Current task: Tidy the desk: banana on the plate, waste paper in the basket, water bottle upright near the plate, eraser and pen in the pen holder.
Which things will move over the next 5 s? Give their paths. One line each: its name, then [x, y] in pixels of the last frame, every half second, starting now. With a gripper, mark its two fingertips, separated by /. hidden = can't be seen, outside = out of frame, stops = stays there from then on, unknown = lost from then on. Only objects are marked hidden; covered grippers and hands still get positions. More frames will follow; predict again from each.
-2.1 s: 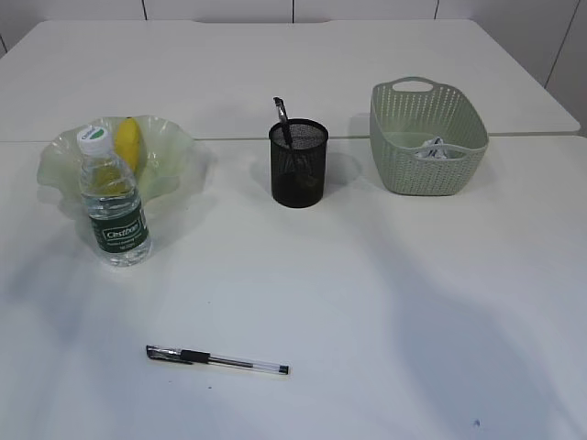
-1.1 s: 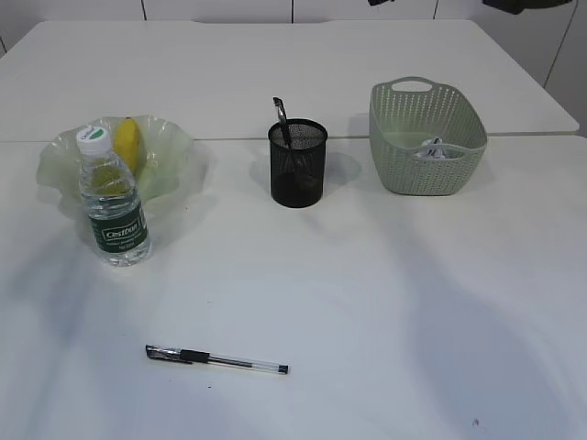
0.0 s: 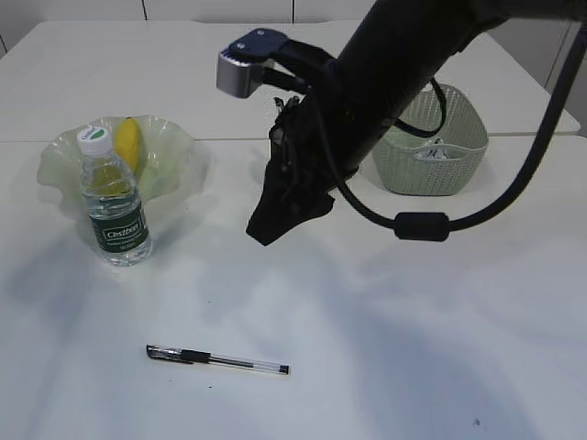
robot's right gripper: [263, 235]/[271, 214] [256, 275]/[262, 254] [199, 318]/[207, 293] [190, 359]/[198, 333] [184, 362]/[193, 336] [183, 378]/[193, 352] [181, 387]/[190, 360] [203, 380]/[208, 353] [217, 379]/[219, 352] [221, 386]/[223, 358] [227, 384]/[231, 356]

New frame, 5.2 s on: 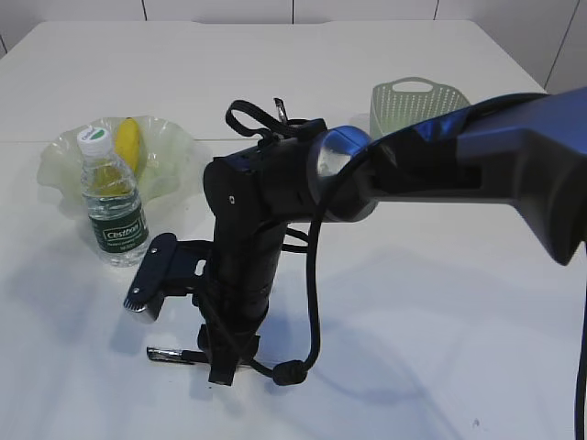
clear pen with black grip: [217, 361] [218, 361] [218, 361] [218, 363] [213, 348] [207, 296] [184, 220] [185, 138] [195, 73] [218, 58] [242, 44]
robot's right gripper: [231, 386]/[234, 358] [205, 387]/[210, 358] [196, 391]/[202, 361] [195, 382]/[197, 375] [187, 357]/[188, 352] [179, 290]/[180, 286] [155, 221]/[157, 217] [158, 104]/[161, 101] [179, 43]/[181, 41] outside outside

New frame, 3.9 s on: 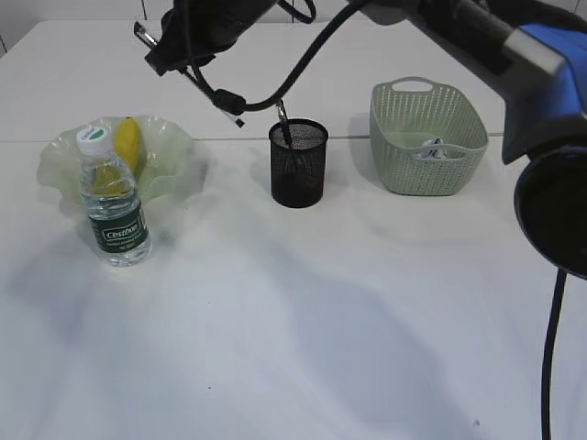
clear pen with black grip: [189, 76] [212, 62] [236, 47] [260, 33] [264, 58] [274, 80] [290, 99] [301, 112] [296, 109] [292, 107] [288, 111]
robot's right gripper: [170, 59]/[173, 56] [218, 4]/[221, 3] outside [247, 7]/[249, 6] [256, 36]/[258, 35] [255, 75]/[257, 74] [279, 91]/[281, 90] [291, 102]/[293, 101] [285, 98]/[287, 97] [281, 92]/[283, 92] [276, 97]/[278, 96]

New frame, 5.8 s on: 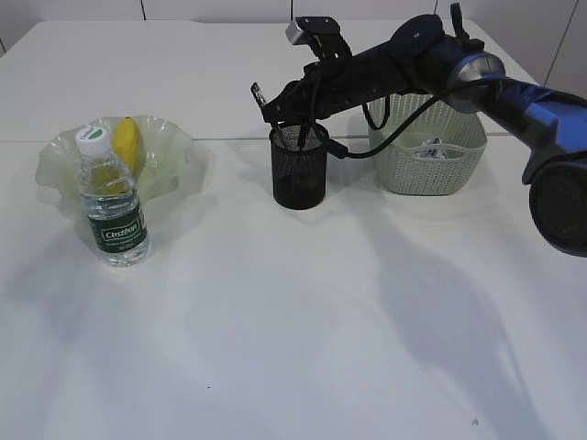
clear pen with black grip: [277, 128] [280, 133] [286, 142] [292, 150] stops
robot's right gripper: [265, 117]/[267, 116] [268, 124]/[269, 123] [270, 127]/[276, 124] [272, 131]/[283, 126] [275, 108]/[287, 102] [280, 59]/[295, 52] outside outside outside outside outside

